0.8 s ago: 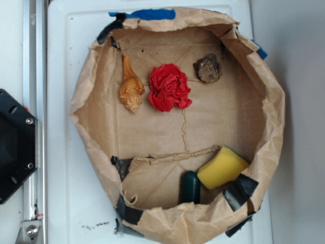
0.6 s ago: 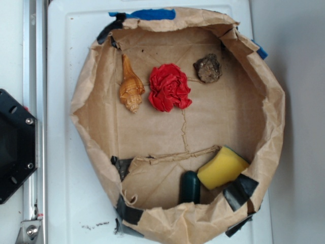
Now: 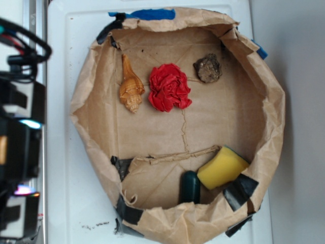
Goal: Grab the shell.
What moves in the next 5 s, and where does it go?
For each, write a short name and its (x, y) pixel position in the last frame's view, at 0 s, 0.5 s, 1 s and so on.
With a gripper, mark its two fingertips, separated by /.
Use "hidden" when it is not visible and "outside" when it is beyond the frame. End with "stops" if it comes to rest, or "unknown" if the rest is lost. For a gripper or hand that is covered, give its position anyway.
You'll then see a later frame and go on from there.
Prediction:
robot's right gripper: (27, 110)/(28, 193) (123, 101)/(104, 169) (178, 97)/(153, 158) (189, 96)/(166, 153) (200, 102)/(175, 145) (192, 84)/(165, 123) (192, 81)/(165, 121) (191, 81)/(165, 121) (171, 70)/(139, 107) (170, 55)/(138, 91) (162, 52)/(129, 86)

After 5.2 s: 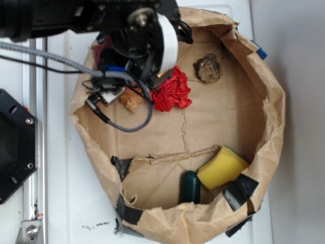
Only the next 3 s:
orange spiral seashell: (132, 87) (132, 87) (132, 87) (132, 89) (132, 91) (140, 98) (148, 105)
robot's right gripper: (154, 55)/(119, 87) (142, 57)/(105, 88) (138, 64)/(106, 97) (144, 74)/(116, 107) (147, 80)/(123, 108) (146, 84)/(123, 114) (162, 88)/(152, 132)

